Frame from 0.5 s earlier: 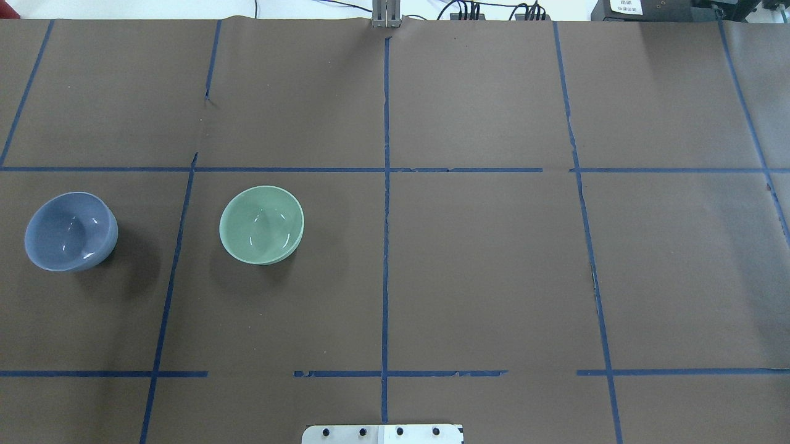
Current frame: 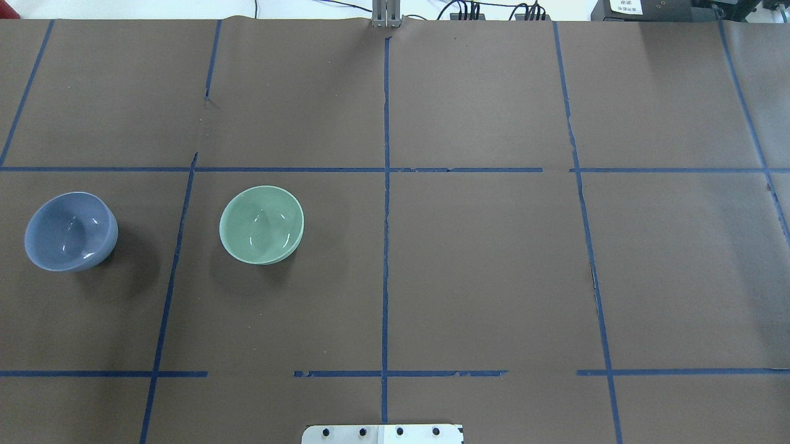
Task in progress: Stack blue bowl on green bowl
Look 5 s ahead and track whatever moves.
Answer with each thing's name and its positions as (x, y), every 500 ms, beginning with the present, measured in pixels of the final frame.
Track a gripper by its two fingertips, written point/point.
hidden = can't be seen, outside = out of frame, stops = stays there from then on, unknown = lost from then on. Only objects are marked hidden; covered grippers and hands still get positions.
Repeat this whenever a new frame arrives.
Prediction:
blue bowl: (72, 232) (72, 232) (72, 232) (72, 232) (72, 231) (76, 229) (80, 220) (119, 192) (205, 196) (258, 211) (262, 214)
robot's left gripper: outside outside outside outside/(10, 205) (4, 226)/(49, 223) (32, 229)/(36, 229) (37, 219)/(39, 219) (56, 197)/(58, 196) (159, 209)/(161, 208) (216, 226)/(218, 226) (218, 227)/(220, 226)

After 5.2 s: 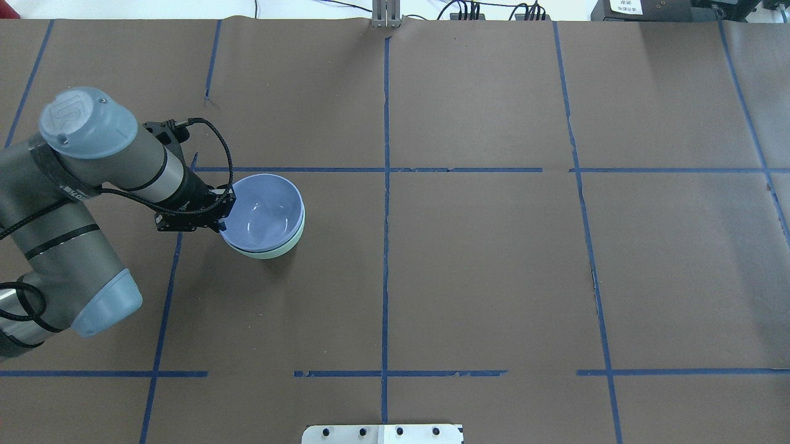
robot's left gripper: (218, 226)/(220, 226) (219, 228)/(221, 227) (216, 231)/(227, 227) (182, 225)/(223, 213) (42, 191)/(94, 189) outside outside outside stops

